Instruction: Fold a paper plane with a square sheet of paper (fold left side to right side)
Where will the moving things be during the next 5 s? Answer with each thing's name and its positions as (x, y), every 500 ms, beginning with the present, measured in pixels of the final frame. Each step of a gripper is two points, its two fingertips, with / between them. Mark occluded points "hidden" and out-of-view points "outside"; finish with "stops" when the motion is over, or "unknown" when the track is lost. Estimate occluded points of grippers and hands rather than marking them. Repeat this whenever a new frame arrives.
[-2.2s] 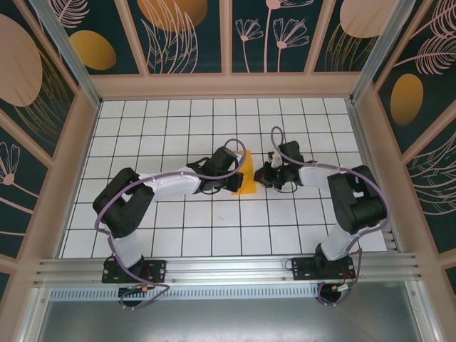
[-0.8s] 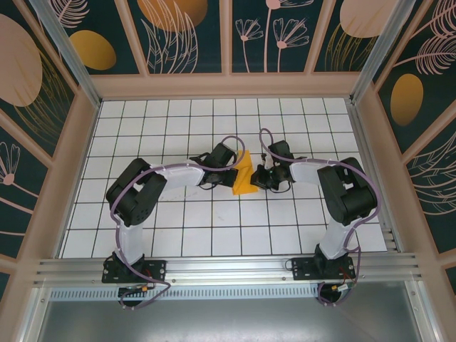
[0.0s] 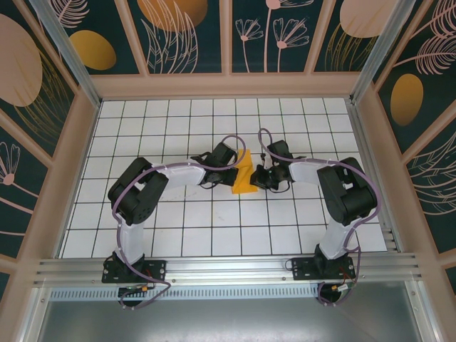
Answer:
robot's right gripper: (251, 184)/(252, 184) (251, 184)/(252, 184) (250, 183)/(252, 184) (247, 172)/(248, 172) (239, 172)/(240, 173) (239, 174)/(240, 174) (239, 175)/(240, 175) (240, 176)/(241, 177) (240, 176)/(241, 177) (244, 181)/(245, 182) (245, 183)/(246, 183)

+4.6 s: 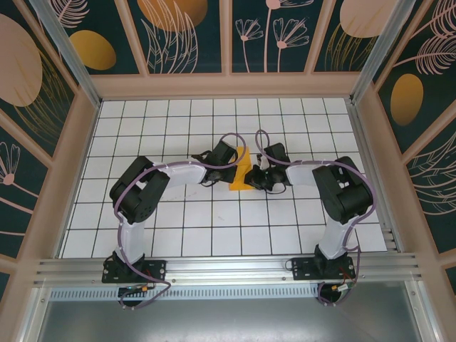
robot's left gripper: (228, 172)/(229, 172) (229, 171)/(229, 171) (228, 171)/(228, 171) (228, 172)/(228, 172) (228, 172)/(228, 172) (228, 172)/(229, 172) (228, 172)/(229, 172) (224, 162)/(230, 164) (234, 182)/(240, 182) stops
robot's right gripper: (244, 183)/(246, 183) (245, 183)/(246, 183) (245, 183)/(246, 183) (244, 176)/(245, 177) (237, 166)/(238, 167) (238, 169)/(240, 170) stops

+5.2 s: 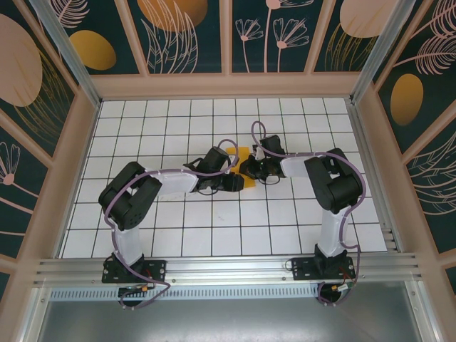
robot's left gripper: (236, 184)/(242, 185) (238, 182)/(245, 182) (236, 182)/(244, 183) (235, 184)/(242, 185) (235, 185)/(240, 186) (235, 185)/(239, 186) (235, 185)/(239, 186) (234, 185)/(238, 186) (234, 186)/(238, 186) (233, 187)/(237, 187) (230, 192)/(234, 193)
robot's right gripper: (240, 172)/(241, 172) (240, 172)/(241, 172) (240, 172)/(241, 173) (240, 172)/(241, 173) (242, 172)/(243, 172) (237, 176)/(238, 177) (238, 176)/(239, 176) (244, 170)/(244, 170) (258, 159)/(258, 160) (237, 170)/(237, 170) (238, 170)/(239, 171)

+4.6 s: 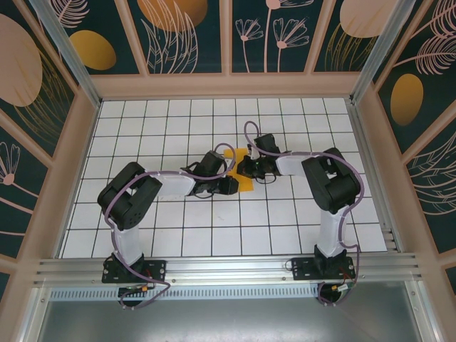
robot's left gripper: (233, 187)/(237, 188) (229, 193)/(233, 193) (226, 194)/(230, 194) (233, 187)/(237, 187) (232, 188)/(236, 189) (232, 188)/(235, 189) (231, 189)/(234, 189) (227, 193)/(231, 193) (214, 183)/(223, 183) (227, 174)/(233, 174) (225, 173)/(226, 173)
robot's right gripper: (237, 172)/(238, 172) (238, 171)/(239, 171) (239, 170)/(240, 170) (239, 170)/(240, 170) (238, 169)/(238, 169) (233, 179)/(233, 179) (246, 169)/(246, 170) (247, 167)/(248, 168) (250, 154)/(258, 157) (256, 165)/(266, 169) (243, 170)/(251, 173)

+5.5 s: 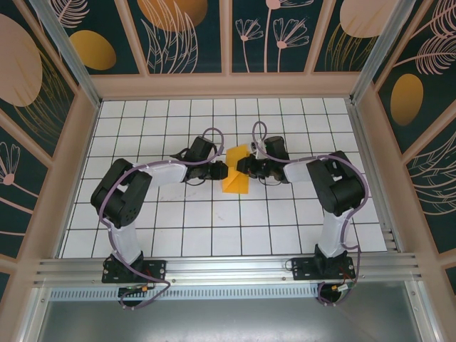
orange paper sheet: (236, 170) (247, 142) (238, 124) (227, 121) (224, 123) (216, 130) (221, 147) (222, 160) stops
robot's left gripper: (222, 172)/(226, 172) (194, 147)/(211, 145) (212, 140)/(219, 139) (219, 142)/(221, 141) (218, 145)/(218, 144) (211, 153)/(212, 153) (211, 167)/(212, 167) (225, 172)/(234, 178) (205, 154)/(223, 156) (178, 162)/(200, 159) (168, 158)/(192, 154)
robot's right gripper: (235, 167)/(238, 169) (254, 142)/(255, 142) (242, 123)/(242, 123) (232, 122)/(232, 122) (236, 125)/(237, 125) (280, 138)/(291, 142) (289, 150)/(301, 154) (292, 154)/(304, 158) (272, 159)/(287, 164) (232, 146)/(252, 149) (220, 146)/(239, 149)

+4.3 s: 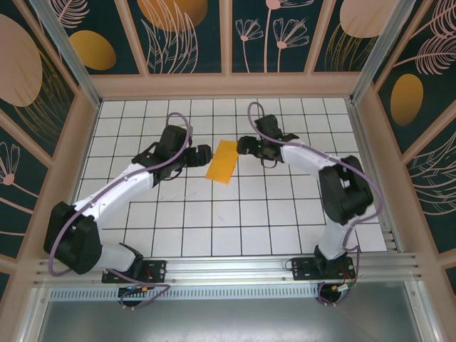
robot's left gripper: (187, 154)/(207, 152) (170, 159)/(194, 156) (168, 158)/(192, 154) (183, 170)/(204, 165) (189, 169)/(208, 164) (199, 167)/(216, 161) (205, 166)/(218, 161) (211, 166)/(219, 162) (212, 166)/(217, 163) stops
robot's right gripper: (242, 148)/(261, 151) (226, 146)/(245, 149) (214, 149)/(231, 150) (216, 143)/(233, 145) (214, 146)/(229, 148) (218, 146)/(231, 147) (219, 146)/(231, 147) (219, 146)/(231, 147) (219, 146)/(231, 147) (221, 147)/(236, 148) (222, 188)/(237, 178)

